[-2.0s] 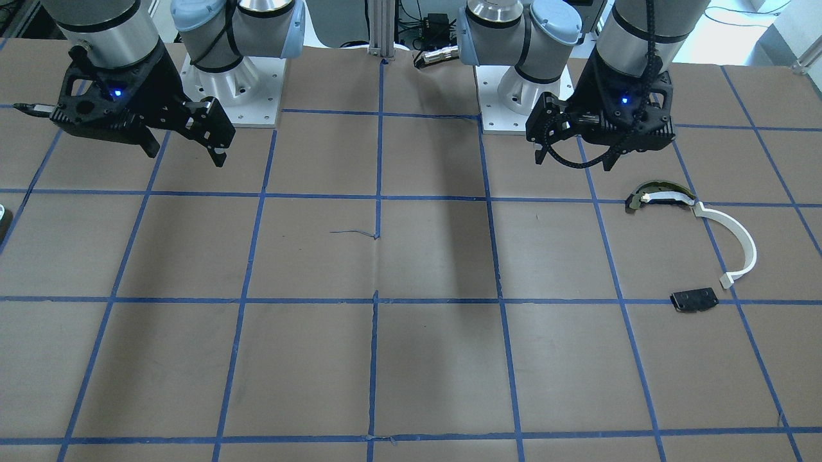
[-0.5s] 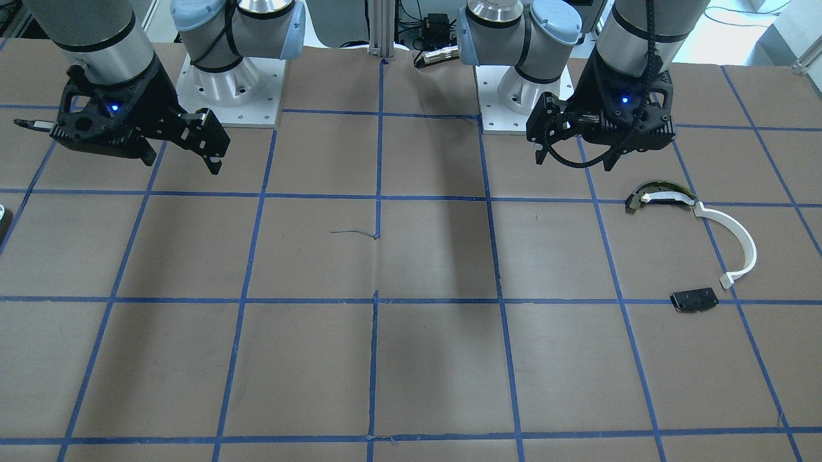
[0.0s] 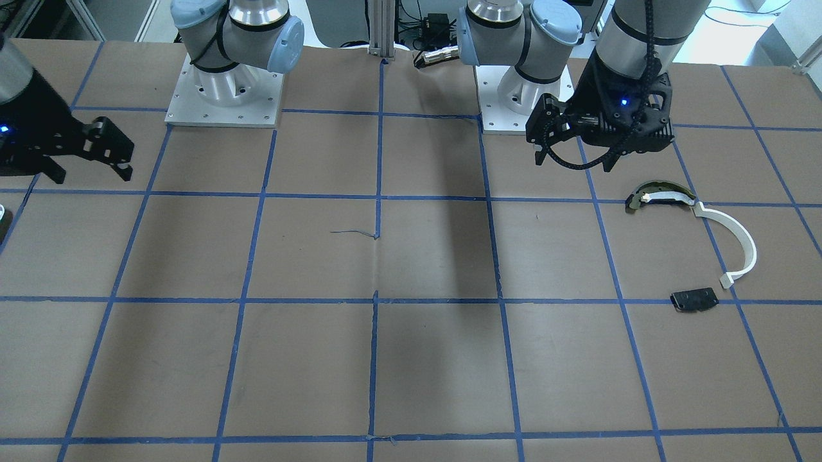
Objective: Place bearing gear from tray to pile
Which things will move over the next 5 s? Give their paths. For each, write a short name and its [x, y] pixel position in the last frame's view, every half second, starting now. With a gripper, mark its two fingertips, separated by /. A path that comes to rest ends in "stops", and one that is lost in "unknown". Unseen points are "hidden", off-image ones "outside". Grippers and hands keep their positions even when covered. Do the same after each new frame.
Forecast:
robot's right gripper: [91, 180]/[28, 189] outside outside outside outside outside outside outside outside [140, 286]/[126, 294] [325, 274]/[312, 276]

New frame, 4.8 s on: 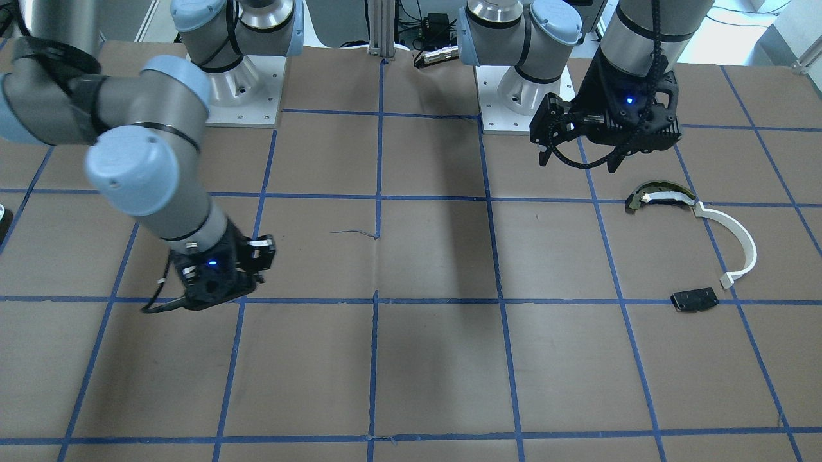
robot's left gripper: [605, 170]/[543, 164] [605, 170]/[543, 164] [605, 170]/[543, 164] [593, 170]/[533, 164] [500, 205]/[446, 203] [427, 235]/[381, 235] [421, 251]/[377, 251] [421, 253]/[378, 253] [419, 261]/[378, 260] [408, 263]/[388, 263] [412, 266]/[400, 266]
robot's right gripper: [253, 279]/[240, 284] [380, 266]/[368, 268] [410, 259]/[391, 260] [364, 282]/[314, 286] [184, 298]/[127, 302] [3, 274]/outside outside outside outside outside outside

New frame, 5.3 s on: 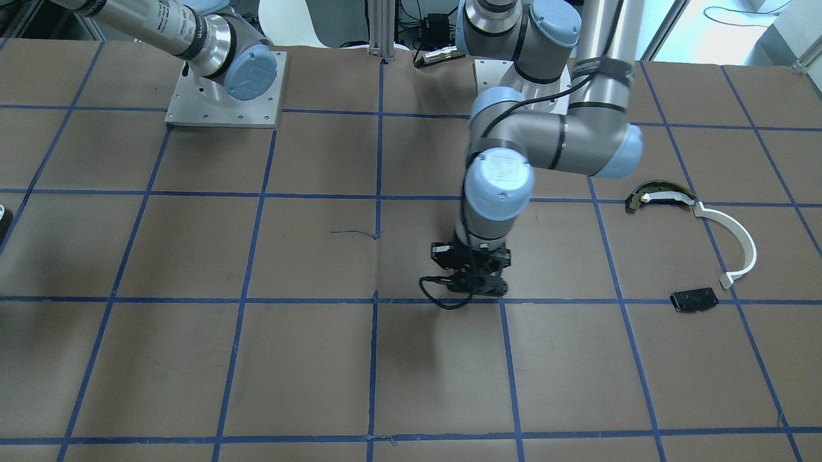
robot's left gripper: [478, 275]/[466, 274] [620, 268]/[608, 264] [657, 257]/[647, 253] [665, 263]/[649, 257] [699, 260]/[659, 247] [685, 259]/[642, 247] [638, 255]/[594, 248] [552, 241]/[505, 239] [459, 234]/[415, 235] [437, 247]/[396, 249] [436, 258]/[398, 261]
robot's right gripper: outside outside outside [32, 307]/[19, 304] [290, 302]/[279, 297] [409, 267]/[399, 262] [414, 263]/[392, 251] [363, 285]/[320, 267] [232, 258]/[180, 247] [186, 210]/[126, 199] [189, 192]/[129, 180]

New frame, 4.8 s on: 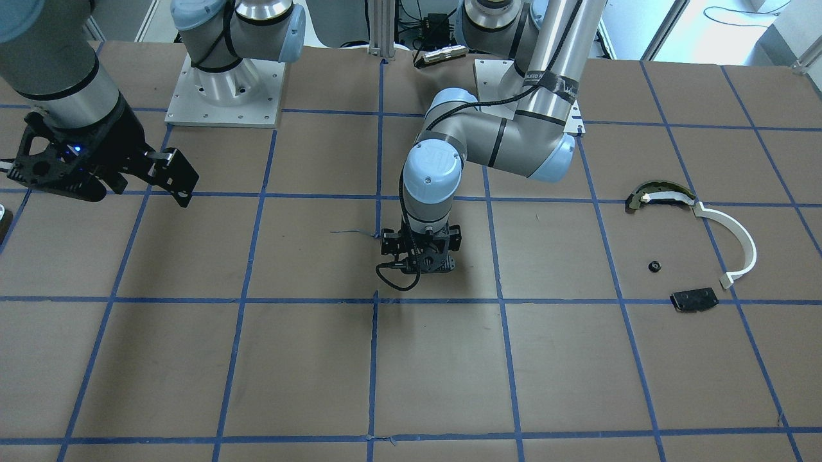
robot's left gripper: [438, 255]/[398, 257] [430, 260]/[401, 262] [425, 264]/[414, 265] [520, 268]/[508, 268] [623, 261]/[611, 260] [653, 270]/[642, 269] [654, 276]/[643, 274] [652, 273]/[641, 271] [649, 269]/[638, 268] [653, 269]/[636, 266] [676, 258]/[637, 255]
robot's right gripper: [185, 201]/[126, 189] [198, 187]/[140, 175] [201, 187]/[143, 176] [204, 178]/[145, 168] [220, 171]/[160, 163] [221, 170]/[161, 162] stops

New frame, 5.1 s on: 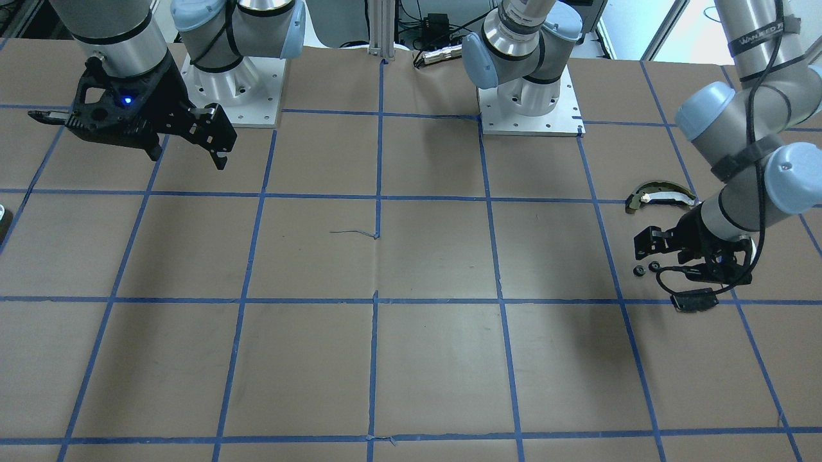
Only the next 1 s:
robot's left gripper: [676, 255]/[635, 252] [636, 217]/[575, 217] [603, 167]/[540, 165]

